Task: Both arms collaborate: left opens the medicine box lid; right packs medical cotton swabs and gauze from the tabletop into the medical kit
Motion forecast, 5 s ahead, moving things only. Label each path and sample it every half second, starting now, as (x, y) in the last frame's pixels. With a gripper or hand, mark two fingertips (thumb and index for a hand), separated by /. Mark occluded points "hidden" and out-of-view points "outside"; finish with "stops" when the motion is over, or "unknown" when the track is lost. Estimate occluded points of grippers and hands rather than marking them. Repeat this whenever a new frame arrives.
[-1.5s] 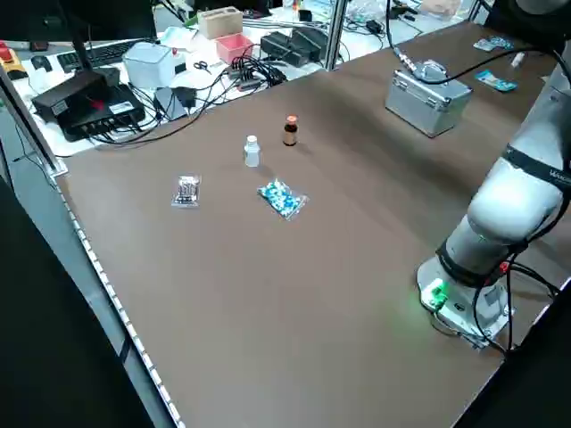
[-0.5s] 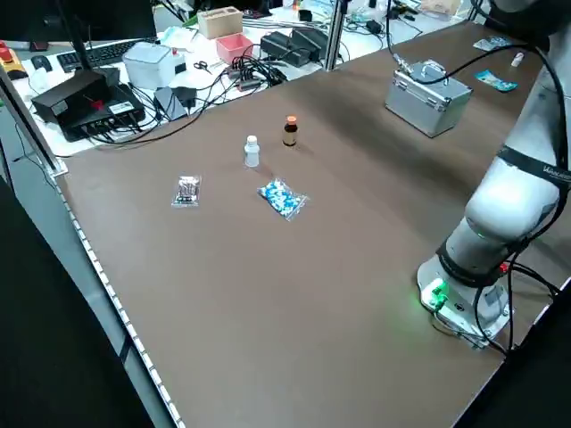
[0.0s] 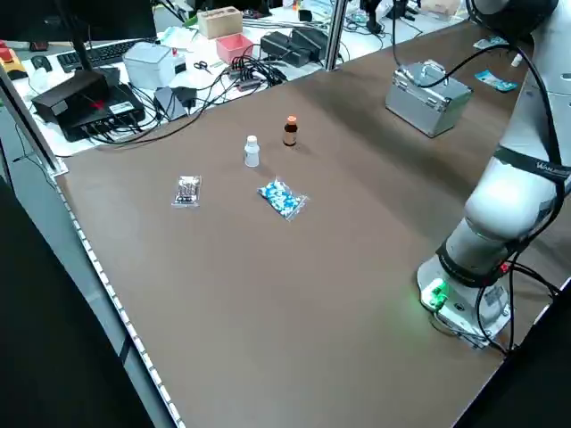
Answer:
left gripper: (372, 27)/(398, 20) (391, 38)/(415, 30) (410, 50)/(433, 41) (423, 60)/(444, 51) (425, 65)/(442, 58) (426, 71)/(440, 65) (427, 71)/(437, 67) stops
right gripper: outside outside outside (444, 45)/(460, 49) (443, 51)/(460, 56) (442, 58)/(460, 63) (443, 64)/(462, 70) (444, 70)/(465, 77) (444, 74)/(464, 81) stops

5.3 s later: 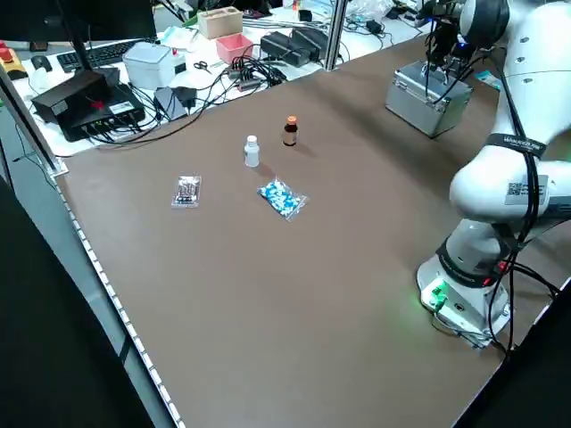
left gripper: (429, 70)/(434, 69) (429, 68)/(434, 66) (428, 65)/(433, 63) (424, 65)/(430, 63) (421, 64)/(426, 62) (419, 65)/(424, 63) (416, 66)/(421, 64) (400, 52)/(412, 51) (383, 35)/(402, 35) (365, 19)/(392, 19) outside

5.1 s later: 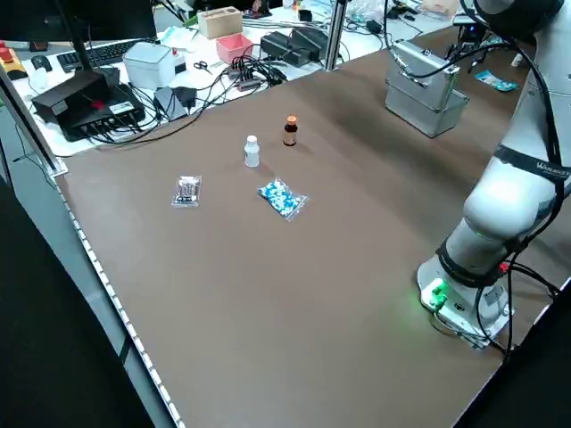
right gripper: (448, 62)/(469, 72) outside outside outside outside outside (499, 51)/(513, 58) (496, 62)/(509, 66) (493, 70)/(504, 73) (490, 75)/(498, 78) (487, 81)/(492, 83)

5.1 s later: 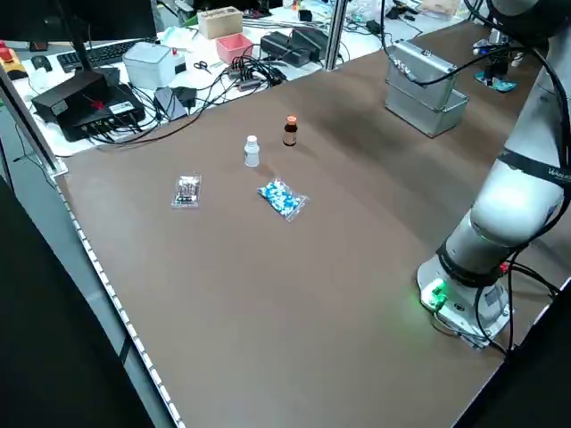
blue cotton swab packet: (495, 81) (487, 76) (479, 71) (455, 50) hidden hidden hidden hidden hidden hidden hidden
right gripper: (486, 82)/(491, 85) (480, 76)/(484, 78) (475, 70)/(478, 72) (449, 50)/(452, 52) (441, 59)/(445, 61) (435, 71)/(438, 72) (433, 80)/(438, 82) (434, 72)/(442, 74) (436, 62)/(445, 63) (438, 51)/(449, 52) (434, 62)/(445, 63)
human hand: outside outside (195, 29)/(179, 29) (191, 24)/(184, 26) outside outside outside outside outside (212, 8)/(208, 10) (213, 8)/(208, 10)

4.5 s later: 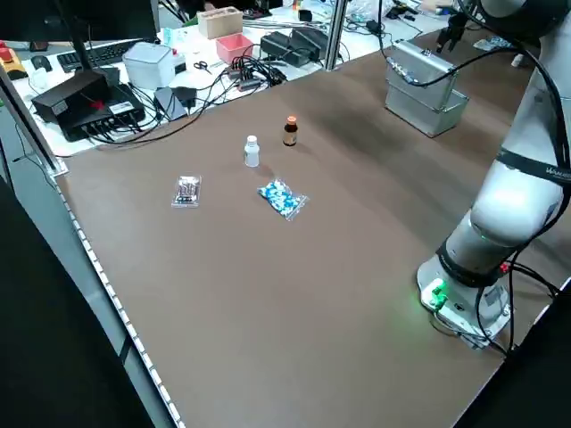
right gripper: (438, 51)/(450, 52) (434, 62)/(444, 64) (429, 74)/(439, 77) (426, 81)/(434, 84) (426, 69)/(434, 71) (427, 57)/(434, 58) (427, 56)/(435, 56) (427, 70)/(437, 72) (428, 70)/(441, 73) (432, 47)/(447, 50) (435, 31)/(452, 34)

